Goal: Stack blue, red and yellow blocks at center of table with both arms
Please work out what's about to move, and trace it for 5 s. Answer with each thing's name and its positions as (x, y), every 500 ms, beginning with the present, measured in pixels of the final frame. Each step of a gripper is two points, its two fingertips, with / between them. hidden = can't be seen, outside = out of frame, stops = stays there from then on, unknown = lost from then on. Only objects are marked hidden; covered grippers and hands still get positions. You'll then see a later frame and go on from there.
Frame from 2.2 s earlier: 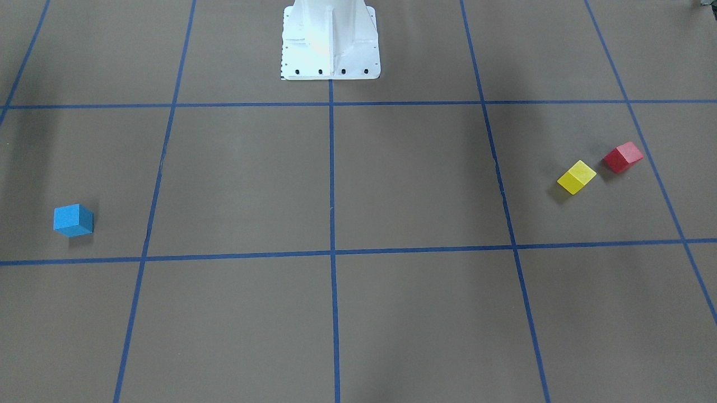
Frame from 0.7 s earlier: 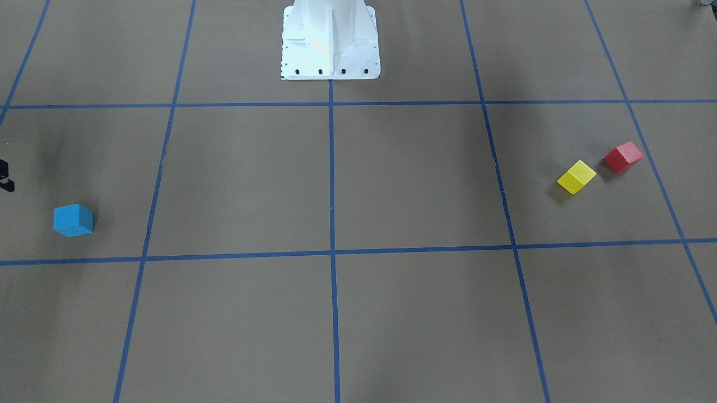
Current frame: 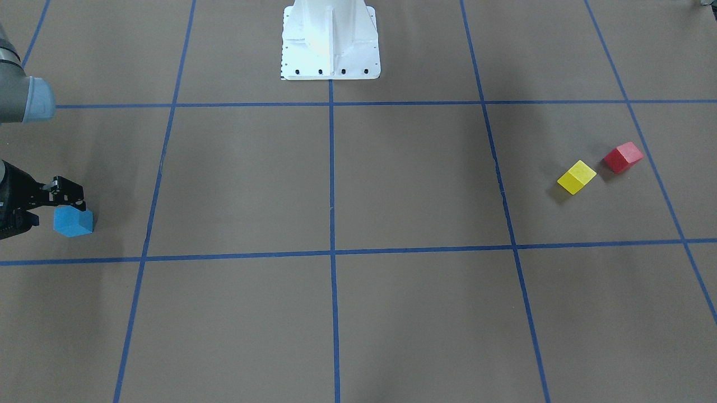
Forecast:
blue block: (74, 221) (74, 221) (74, 221) (93, 219) (175, 210) (257, 202) (294, 199) (314, 198) (329, 198) stops
robot's left gripper: outside outside outside outside outside outside outside outside outside outside (713, 124)/(679, 129)
robot's right gripper: (82, 207)/(38, 221) (85, 212)/(41, 225) (93, 214)/(51, 226) (82, 221)/(57, 228) (142, 213)/(115, 219) (267, 191)/(242, 193) (323, 200)/(300, 201) (338, 200)/(315, 201) (352, 197)/(315, 198) (337, 208)/(293, 208) (260, 209)/(213, 212)

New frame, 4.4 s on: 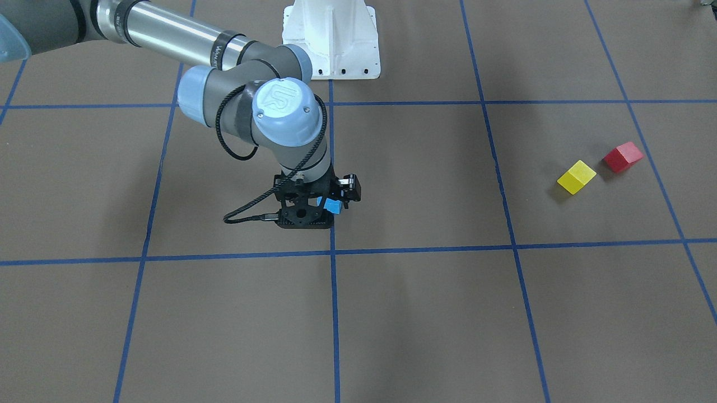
red block: (623, 157) (623, 157) (623, 157) (623, 157) (622, 155) (620, 153) (619, 151) (610, 145) (600, 137) (591, 130) (494, 144)
robot's left gripper: outside outside/(686, 126) (677, 139)/(644, 147) (647, 158)/(616, 165) (643, 160)/(612, 168) (642, 158)/(610, 165) (631, 156)/(612, 160) (639, 133)/(618, 135) (662, 123)/(634, 125) (578, 135)/(547, 134) (441, 142)/(412, 136)
robot's right gripper: (344, 206)/(300, 206) (268, 209)/(221, 212) (239, 209)/(192, 212) (236, 208)/(188, 211) (235, 207)/(188, 211) (233, 208)/(185, 211) (232, 207)/(184, 211) (229, 207)/(182, 211) (204, 213)/(155, 217) (92, 223)/(37, 231) outside

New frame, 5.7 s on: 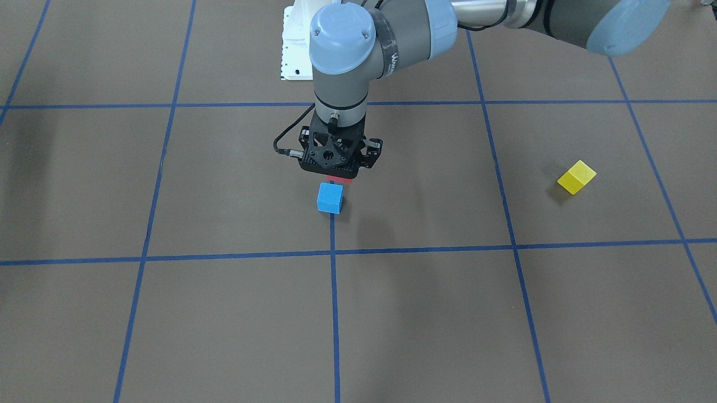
red block: (341, 168) (335, 175) (333, 181) (332, 185) (332, 187) stops
robot's left gripper: (354, 174)/(328, 169) (343, 186)/(317, 182) (343, 190)/(318, 186) (343, 194)/(319, 190) (342, 195)/(318, 190) (341, 197)/(317, 192) (346, 199)/(314, 194) (351, 198)/(309, 191) (430, 176)/(382, 166) (563, 164)/(517, 148) (598, 168)/(559, 150)

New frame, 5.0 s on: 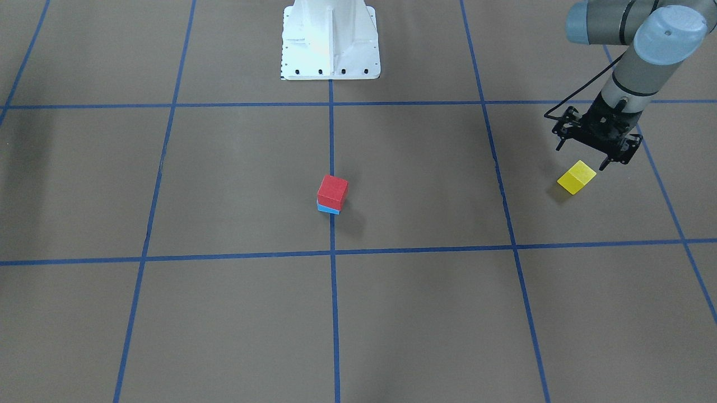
yellow block: (576, 177) (576, 177) (576, 177) (576, 177) (577, 178) (579, 179) (561, 170) (523, 150) (484, 130) (433, 133) (376, 147)
robot's left gripper: (598, 168)/(558, 150) (604, 175)/(565, 158) (605, 178)/(568, 162) (605, 184)/(567, 168) (603, 187)/(565, 172) (597, 189)/(563, 174) (586, 185)/(565, 176) (566, 159)/(544, 150) (512, 131)/(486, 122) (404, 132)/(378, 125) (353, 155)/(327, 149)

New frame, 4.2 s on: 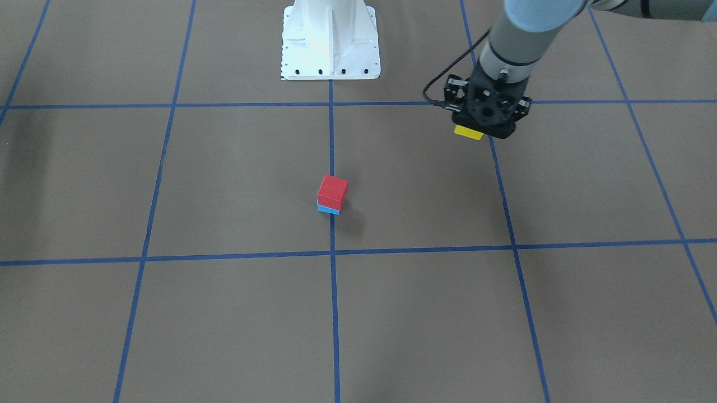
yellow block: (472, 123) (415, 137) (359, 151) (330, 162) (329, 170) (328, 178) stops
robot's left gripper: (478, 129)/(452, 121) (382, 139)/(356, 132) (347, 158)/(321, 152) (341, 176)/(317, 169) (342, 185)/(318, 177) (342, 188)/(318, 181) (342, 189)/(318, 181) (341, 188)/(314, 179) (347, 188)/(305, 175) (381, 162)/(333, 150) (539, 144)/(490, 135)

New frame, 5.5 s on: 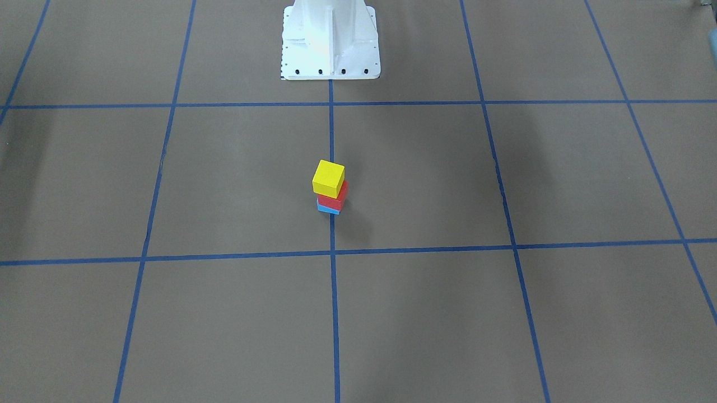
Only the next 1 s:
robot's left gripper: outside/(712, 164) outside outside

